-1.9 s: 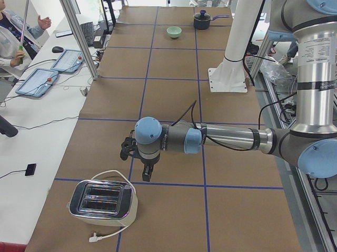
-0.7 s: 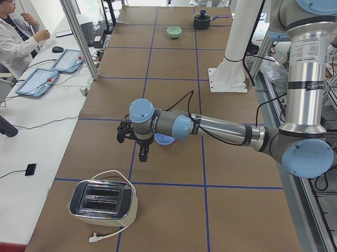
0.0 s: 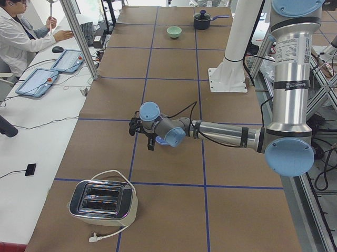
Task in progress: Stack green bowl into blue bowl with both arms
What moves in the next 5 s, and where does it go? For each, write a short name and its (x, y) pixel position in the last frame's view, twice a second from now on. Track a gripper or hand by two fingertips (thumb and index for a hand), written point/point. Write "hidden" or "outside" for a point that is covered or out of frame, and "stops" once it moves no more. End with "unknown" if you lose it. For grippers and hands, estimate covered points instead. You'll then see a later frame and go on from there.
blue bowl: (165, 138) (165, 138) (165, 138) (165, 138) hidden hidden hidden hidden (150, 81) (155, 74) (159, 72)
robot's left gripper: (152, 147)/(154, 132) (158, 149)/(160, 135) (164, 148)/(165, 136) (165, 148)/(166, 140) (164, 147)/(165, 141) (163, 144)/(163, 141) (159, 133)/(159, 132) (151, 111)/(151, 110) (155, 87)/(154, 86) (160, 79)/(160, 78) (162, 78)/(162, 78)

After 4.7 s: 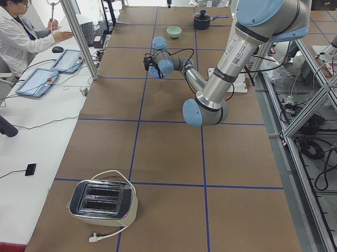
blue bowl: (157, 71) (160, 72) (163, 73) stops
robot's left gripper: (160, 78)/(160, 77) (163, 79)/(163, 79) (165, 80)/(165, 80) (163, 80)/(163, 74) (152, 82)/(153, 71) (136, 95)/(140, 84) (128, 113)/(134, 101) (128, 119)/(135, 107) (129, 122)/(135, 109) stops
robot's right gripper: (169, 5)/(170, 1) (169, 5)/(170, 1) (169, 5)/(170, 1) (169, 5)/(170, 1) (165, 4)/(165, 1) (164, 8)/(162, 5) (170, 12)/(167, 9) (175, 19)/(172, 16) (175, 23)/(172, 21) (174, 25)/(171, 23) (173, 26)/(170, 24)

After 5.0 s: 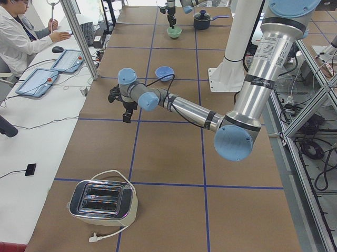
green bowl: (174, 32) (174, 32) (173, 33) (170, 35) (165, 40) (161, 44) (159, 50) (163, 58) (165, 64) (166, 68) (166, 69)
robot's right gripper: (173, 26)/(170, 24) (171, 27)/(170, 26) (170, 27)/(169, 27) (168, 27)/(168, 27) (162, 30)/(162, 30) (159, 38)/(158, 38) (157, 44)/(157, 44) (161, 53)/(161, 53) (163, 58)/(163, 58) (164, 62)/(164, 62) (164, 62)/(164, 62)

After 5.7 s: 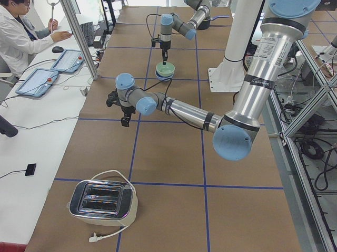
robot's left gripper: (127, 126)/(133, 114) (127, 126)/(133, 114) (127, 127)/(133, 115) (127, 127)/(133, 115) (127, 127)/(133, 115) (127, 127)/(133, 115) (127, 126)/(133, 114) (127, 125)/(133, 113) (122, 127)/(129, 115) (115, 135)/(123, 121) (114, 148)/(123, 132)
robot's right gripper: (163, 63)/(163, 62) (163, 63)/(163, 63) (162, 63)/(162, 63) (162, 64)/(162, 63) (162, 64)/(162, 63) (162, 65)/(161, 61) (161, 64)/(159, 59) (158, 60)/(155, 56) (150, 47)/(150, 44) (146, 31)/(147, 27) (151, 13)/(152, 7)

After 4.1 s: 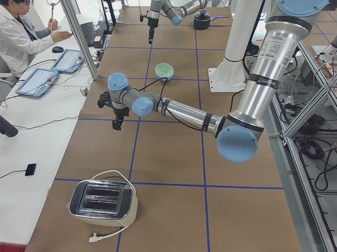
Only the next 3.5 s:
hand on the right: (66, 31)/(72, 34) (66, 31)/(72, 34) (66, 31)/(72, 34) (66, 31)/(72, 34) (66, 31)/(72, 34) (66, 31)/(72, 34) (63, 31)/(68, 34) (58, 32)/(63, 36)
robot's left gripper: (119, 129)/(126, 117) (114, 138)/(122, 124) (114, 154)/(124, 138) (124, 175)/(134, 157) (130, 183)/(139, 164) (131, 184)/(140, 165) stops
robot's right gripper: (149, 42)/(149, 38) (146, 26)/(147, 23) (155, 9)/(156, 3) (162, 4)/outside outside (166, 0)/outside stops

